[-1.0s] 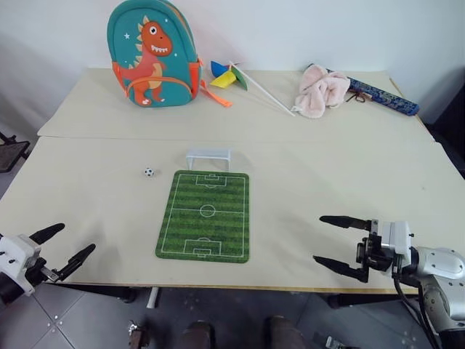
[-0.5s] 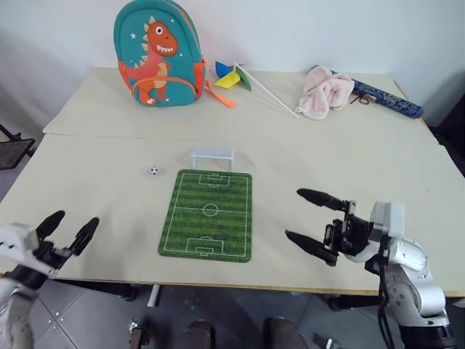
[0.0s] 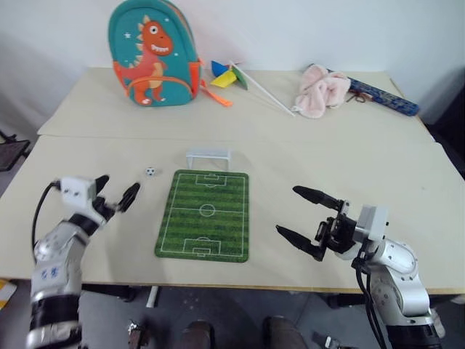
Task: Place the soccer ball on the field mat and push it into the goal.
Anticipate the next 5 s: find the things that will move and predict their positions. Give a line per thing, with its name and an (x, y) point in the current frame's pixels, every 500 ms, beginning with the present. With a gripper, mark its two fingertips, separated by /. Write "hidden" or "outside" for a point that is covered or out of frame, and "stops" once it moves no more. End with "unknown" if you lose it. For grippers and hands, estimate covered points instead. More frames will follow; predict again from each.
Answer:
small soccer ball: (150, 172) (146, 172) (147, 172) (136, 166) (183, 221) (206, 239) stops
left gripper: (108, 176)/(139, 183) (135, 158)/(161, 167) (145, 166)/(161, 172) (141, 161)/(149, 167) (192, 217)/(193, 229) (215, 233)/(216, 247) (213, 234)/(213, 254) (205, 256)/(205, 271) (197, 279)/(196, 289) (202, 282)/(201, 288) (211, 266)/(211, 272)
right gripper: (293, 188)/(276, 225) (290, 192)/(274, 228) (289, 189)/(270, 224) (290, 190)/(272, 225) (287, 233)/(291, 285) (288, 237)/(291, 288) (289, 235)/(288, 284) (293, 233)/(292, 281) (298, 231)/(296, 277) (306, 231)/(302, 276) (304, 233)/(300, 280)

